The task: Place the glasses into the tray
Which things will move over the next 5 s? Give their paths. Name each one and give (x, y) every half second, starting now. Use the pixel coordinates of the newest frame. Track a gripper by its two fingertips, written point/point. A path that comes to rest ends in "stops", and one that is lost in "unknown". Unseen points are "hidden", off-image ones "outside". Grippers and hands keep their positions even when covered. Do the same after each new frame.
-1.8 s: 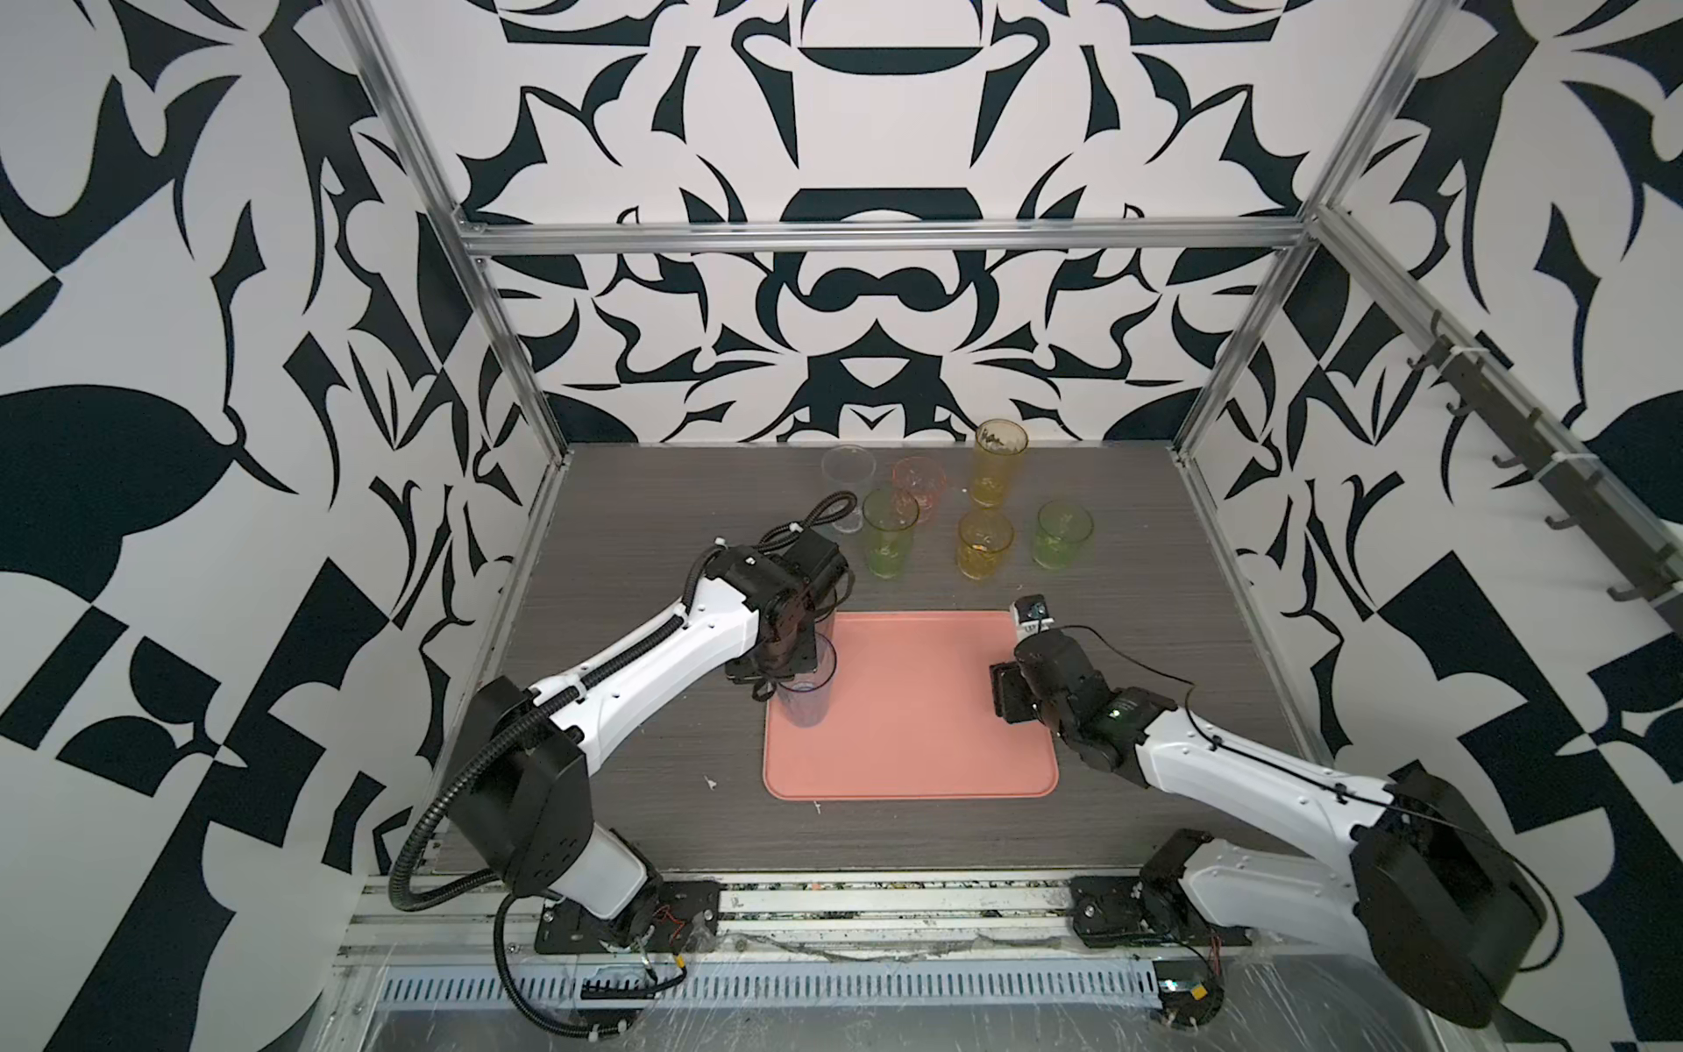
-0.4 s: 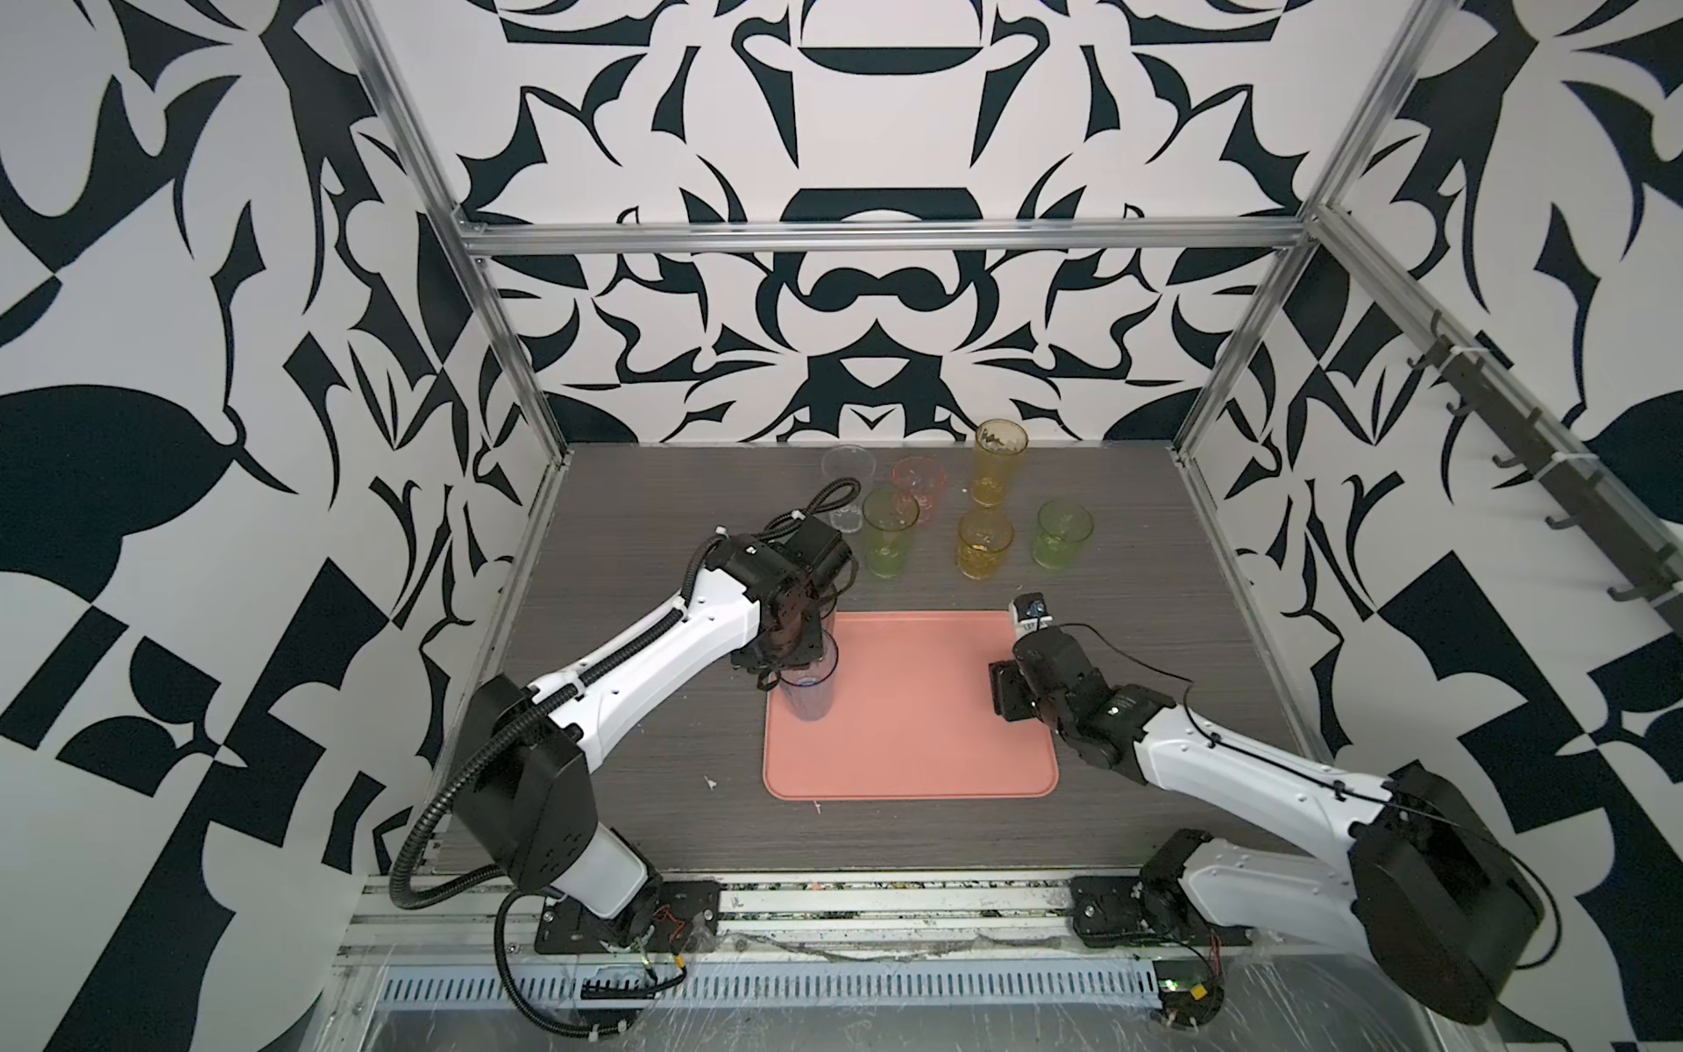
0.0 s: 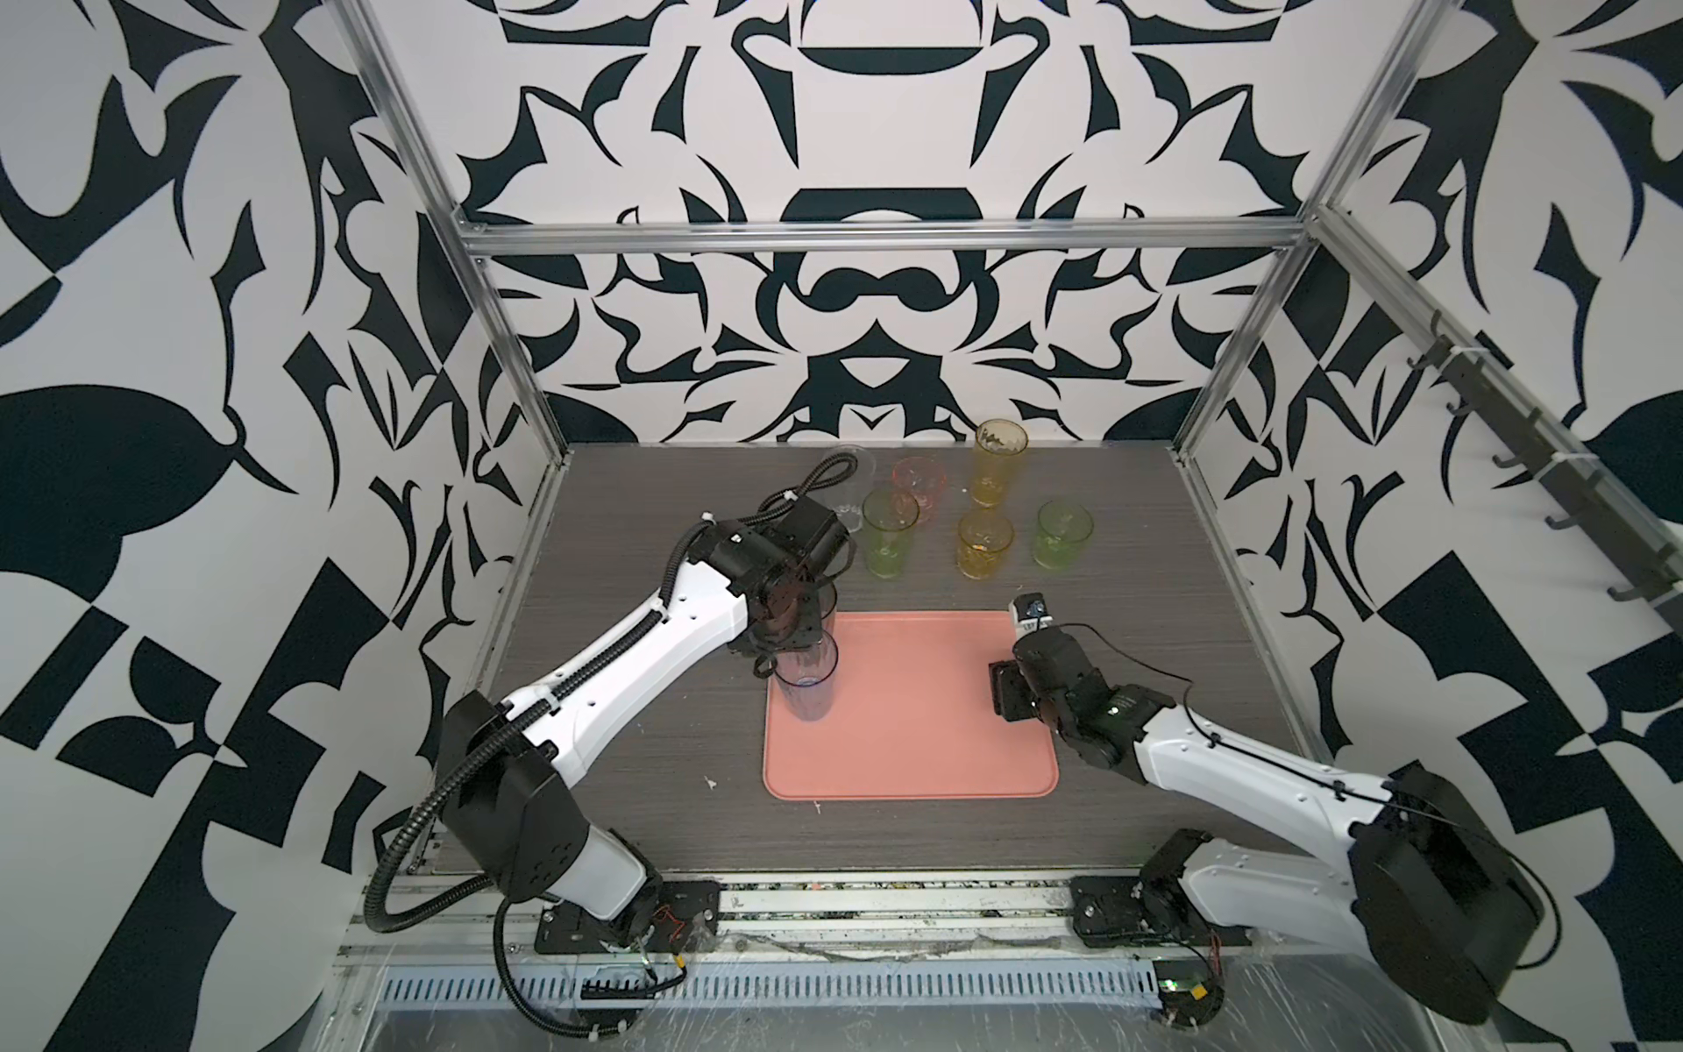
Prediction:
robot's left gripper: (769, 638)/(795, 636) (768, 581)/(809, 578) (767, 512)/(814, 506) (774, 461)/(817, 452) (799, 458)/(839, 449) (809, 461)/(844, 452) (806, 462)/(831, 455) (805, 462)/(821, 457) (809, 465)/(823, 460) (810, 468)/(817, 467) (796, 474)/(800, 473)

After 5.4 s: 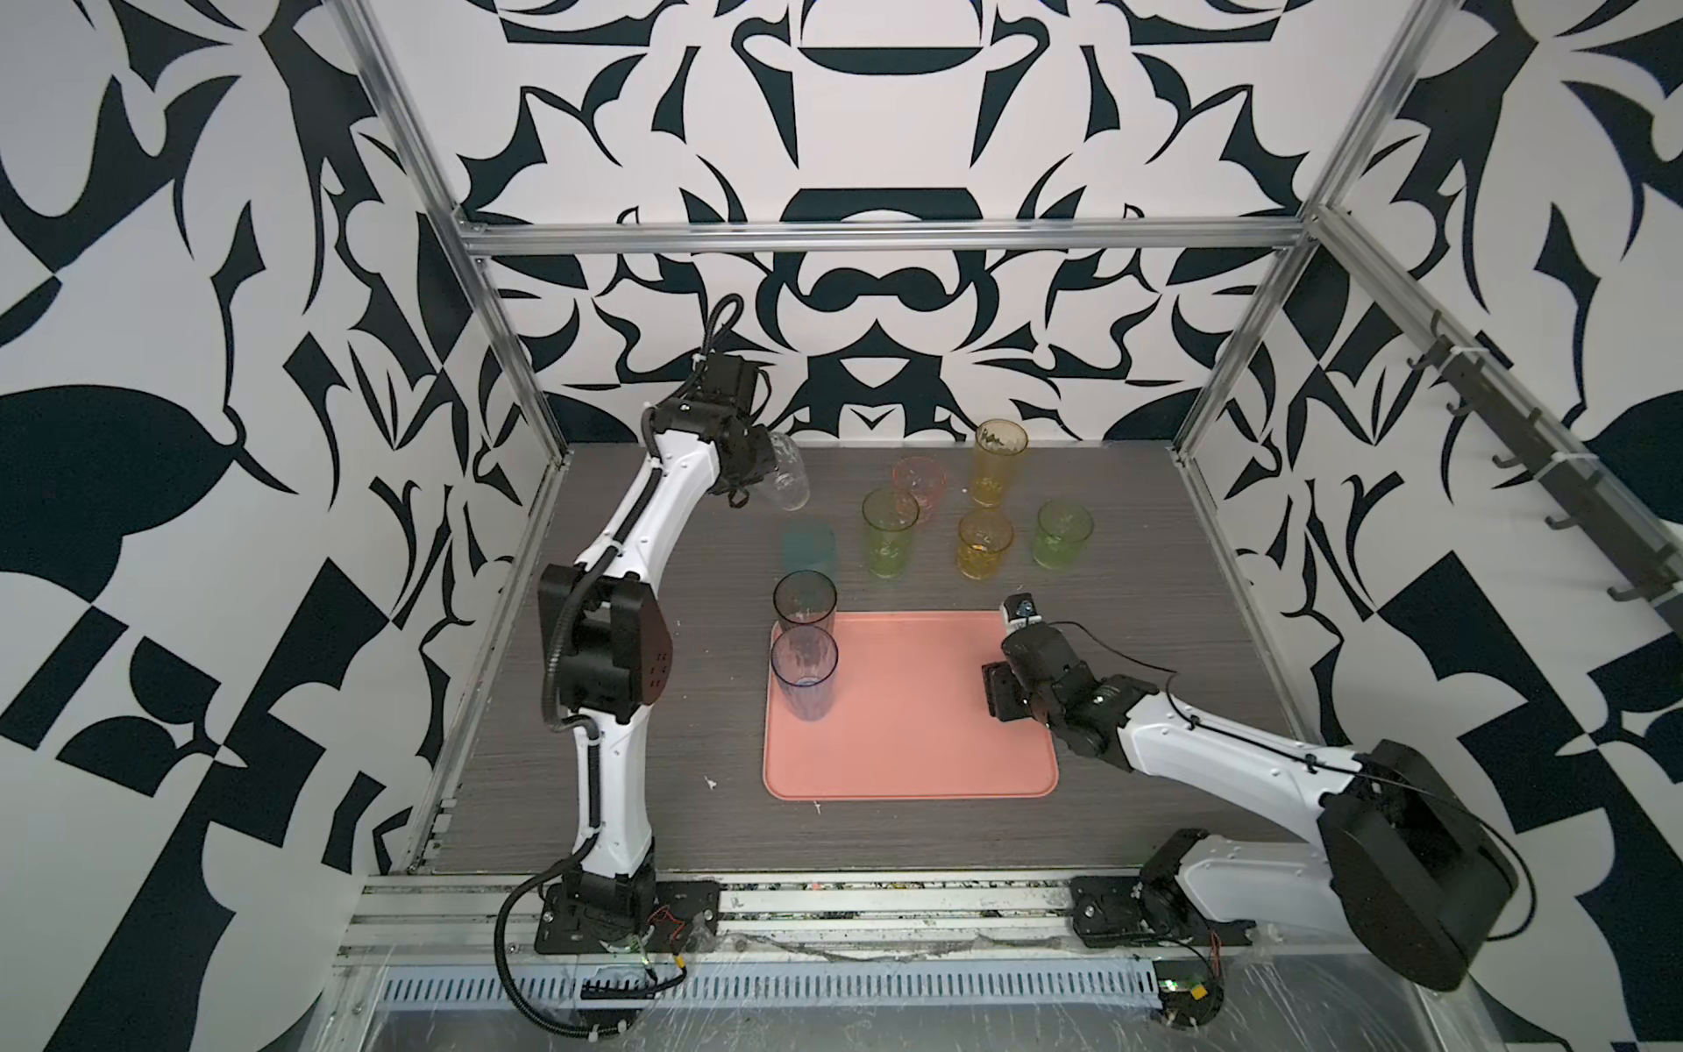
clear glass: (781, 471) (713, 526) (692, 594) (687, 662) (710, 697) (747, 721) (773, 726) (796, 730) stops
robot's left gripper: (748, 470)/(752, 468) (677, 529)/(682, 527) (653, 598)/(658, 596) (648, 663)/(653, 662) (671, 691)/(676, 690) (721, 716)/(727, 716) (741, 720)/(747, 720) (765, 724)/(771, 724) (777, 726)/(782, 726) (774, 724)/(785, 725) (770, 702)/(795, 704)

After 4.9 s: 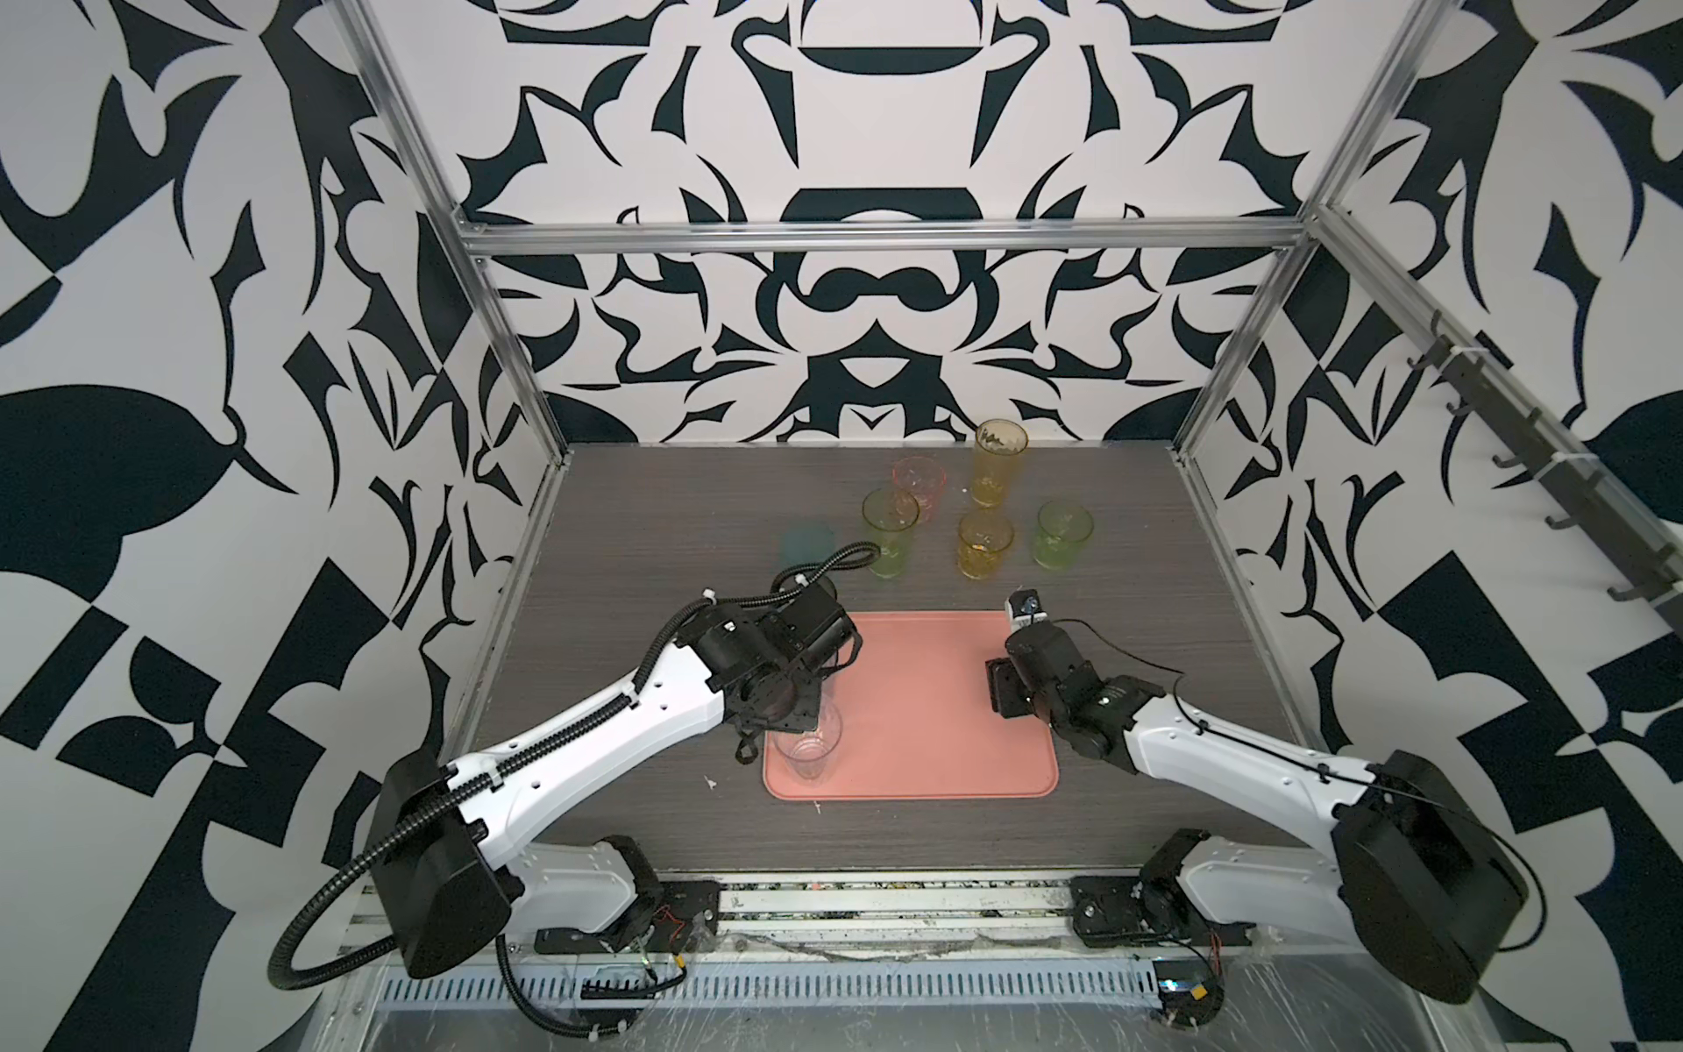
robot's left gripper: (772, 706)/(795, 709) (768, 666)/(805, 670) (776, 612)/(820, 616) (713, 554)/(764, 547) (664, 571)/(719, 560) (631, 584)/(698, 570) (601, 594)/(684, 576) stops
robot's right gripper: (990, 670)/(1033, 663) (995, 664)/(1038, 657) (1003, 649)/(1047, 644) (988, 575)/(1034, 573) (942, 505)/(989, 502) (932, 477)/(975, 478) (908, 489)/(947, 493) (902, 504)/(938, 508) (904, 518)/(930, 520) (908, 517)/(923, 519) (907, 520)/(912, 521)

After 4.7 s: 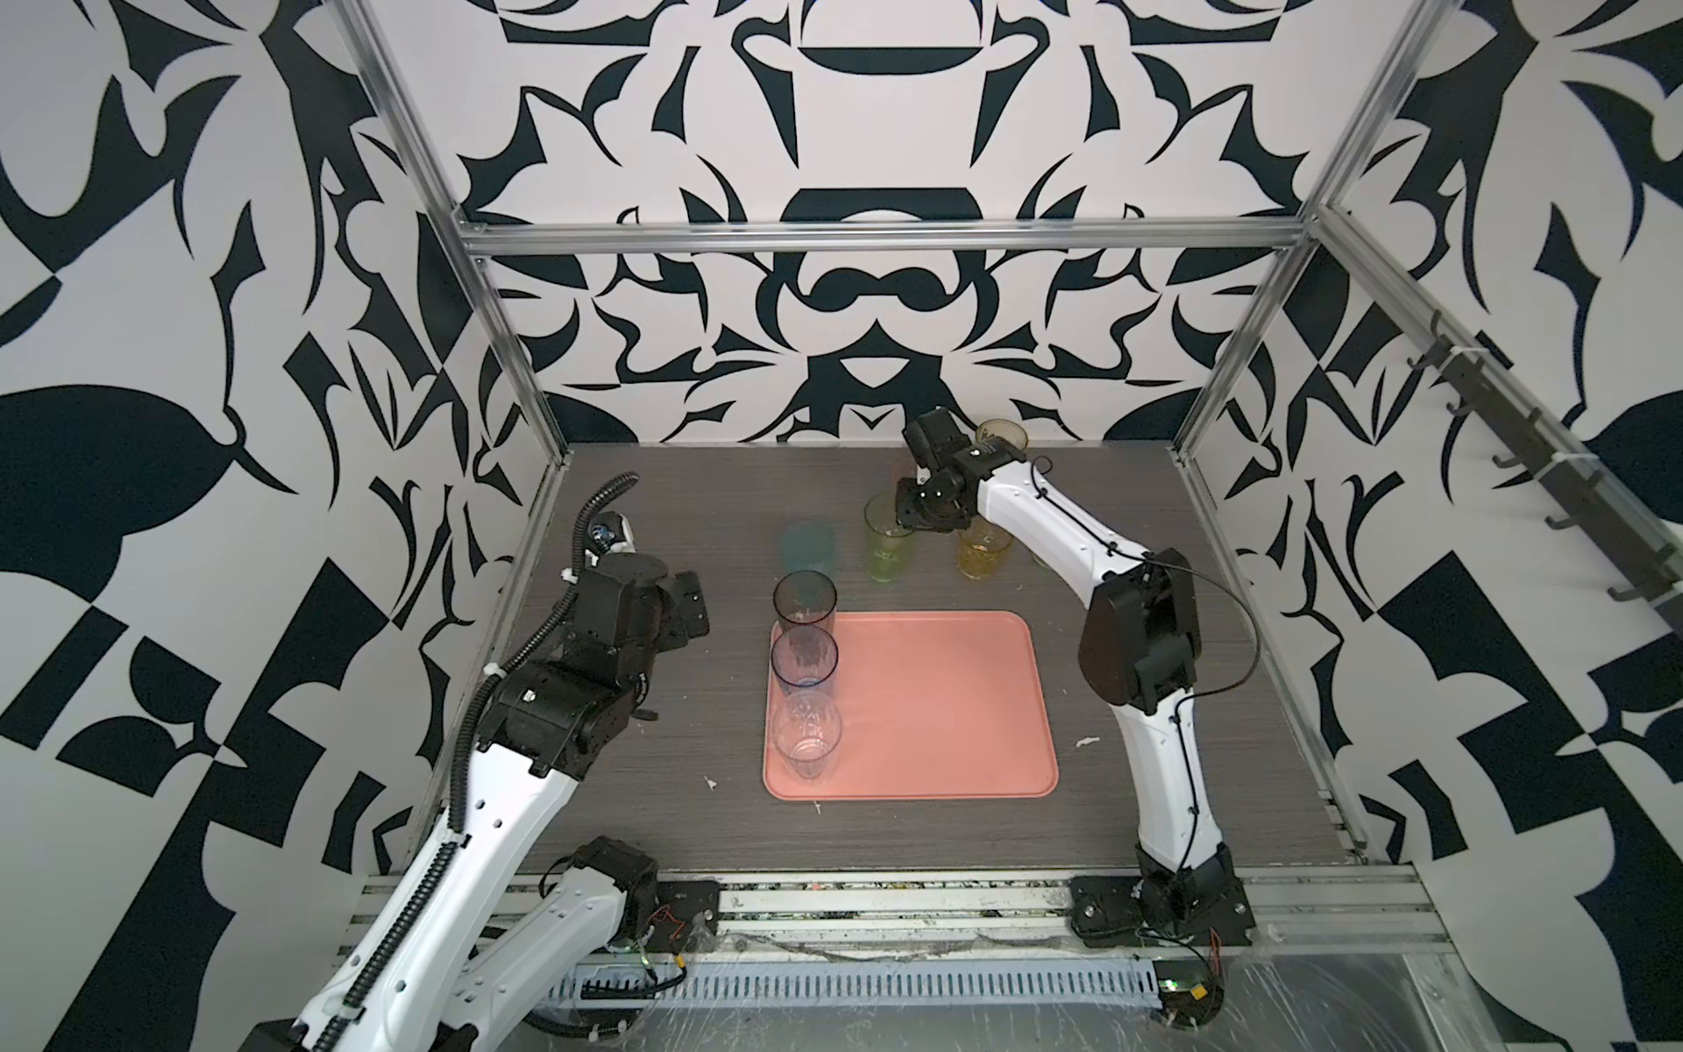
tall yellow-green glass: (889, 534) (883, 534) (881, 530) (896, 543) (920, 573) (918, 592) (917, 611) stops
robot's right gripper: (907, 518)/(919, 519) (909, 526)/(910, 526) (908, 532)/(908, 532) (927, 519)/(928, 519) (957, 567)/(957, 567) (957, 585)/(958, 585) (950, 605)/(950, 604) (945, 609)/(945, 609) (941, 613)/(943, 612) (924, 615)/(950, 611) (912, 590)/(947, 585)

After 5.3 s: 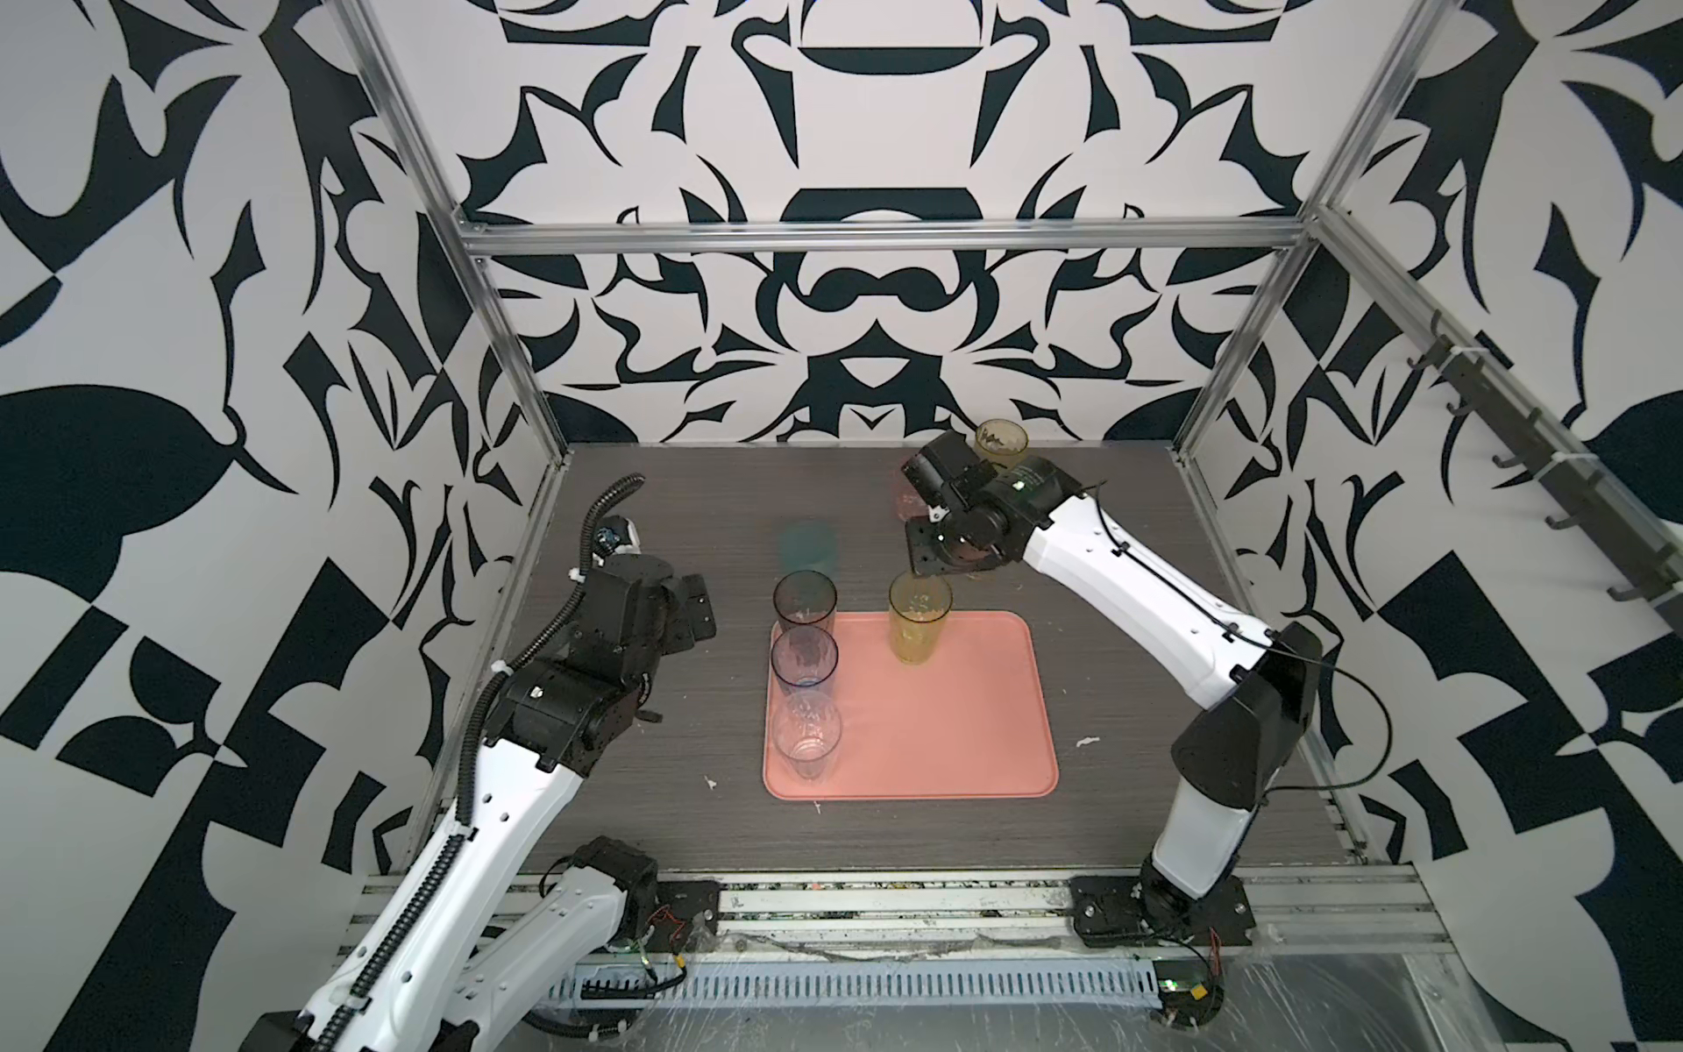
robot's left gripper: (613, 601)/(694, 583) (608, 600)/(690, 582) (602, 601)/(685, 582) (591, 602)/(674, 582) stops
robot's right gripper: (914, 559)/(951, 555) (903, 520)/(941, 517) (878, 511)/(913, 507) (846, 504)/(879, 499) (826, 515)/(856, 511) (820, 531)/(848, 527) (819, 545)/(840, 542) (822, 542)/(834, 541) stops

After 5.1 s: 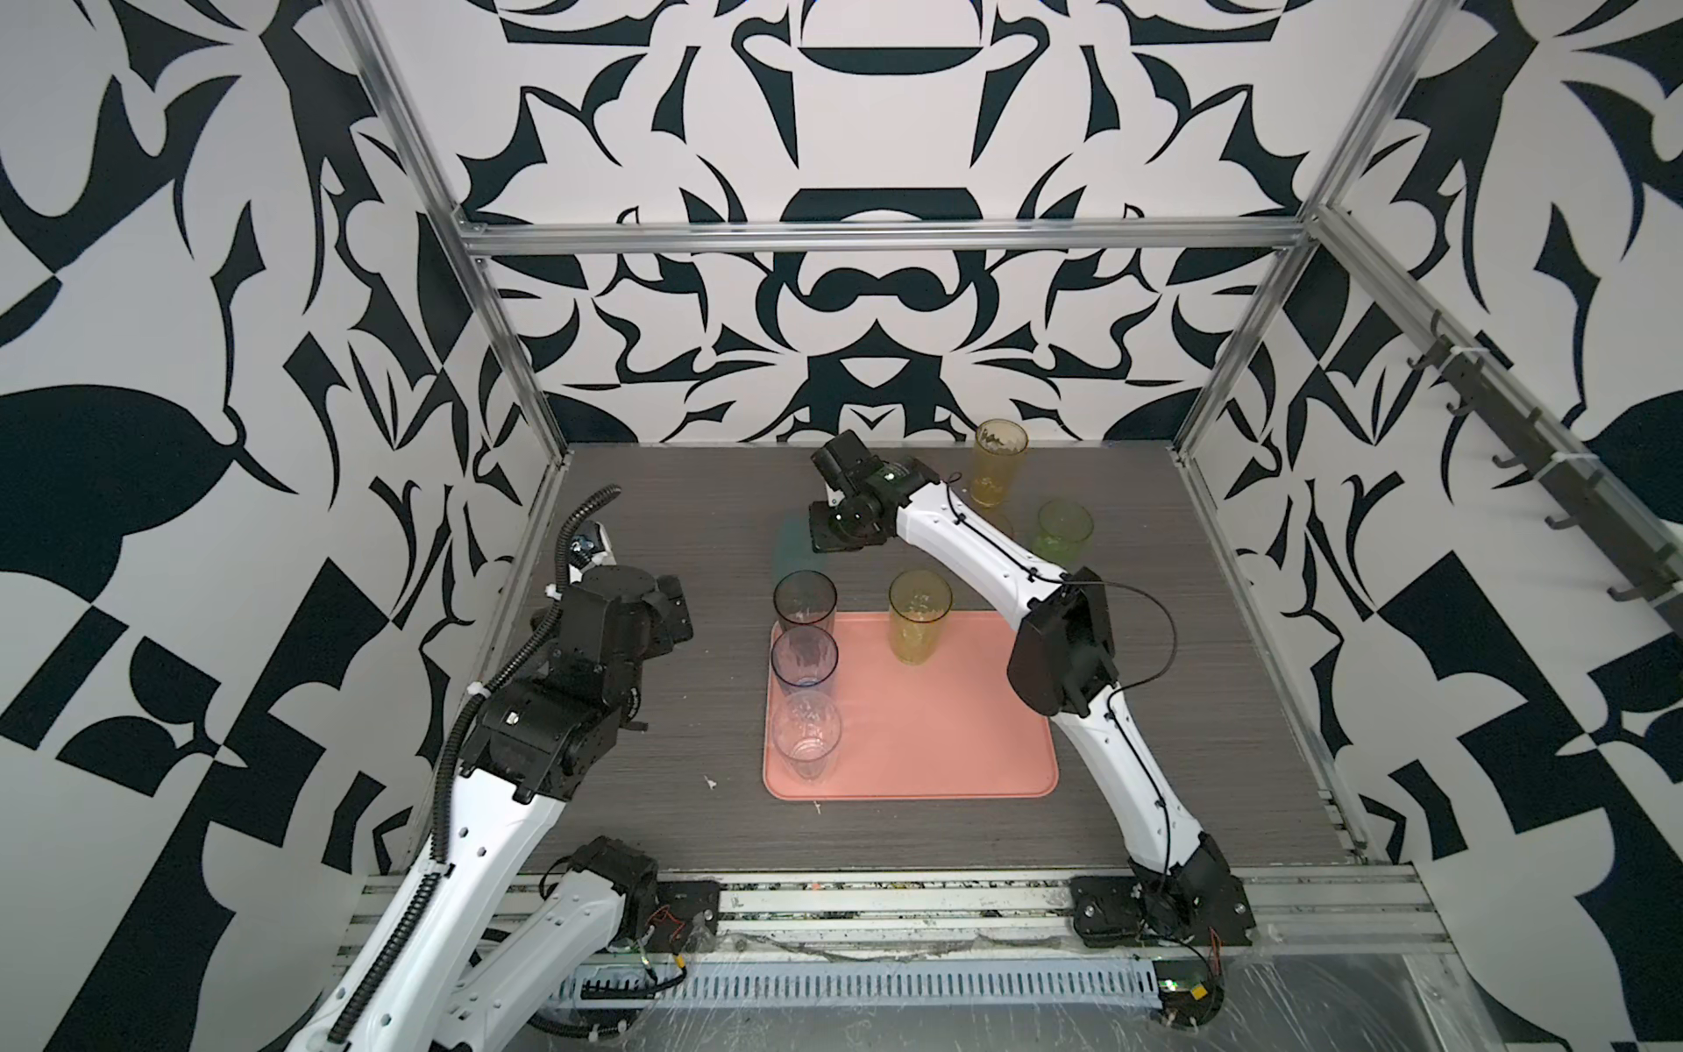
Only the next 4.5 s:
teal frosted glass: (799, 550) (812, 530) (862, 487) (935, 491) (986, 532) (1004, 586) (987, 635) (965, 667) (945, 677) (931, 684)
robot's left gripper: (578, 602)/(664, 581) (577, 602)/(663, 581) (578, 603)/(664, 581) (592, 605)/(676, 585) (611, 604)/(692, 584) (616, 605)/(697, 586) stops
robot's right gripper: (825, 539)/(825, 539) (837, 532)/(838, 532) (899, 463)/(899, 463) (972, 479)/(972, 479) (1030, 522)/(1030, 521) (1047, 578)/(1047, 578) (1030, 626)/(1030, 626) (1000, 656)/(1000, 656) (979, 665)/(979, 665) (966, 673)/(966, 673)

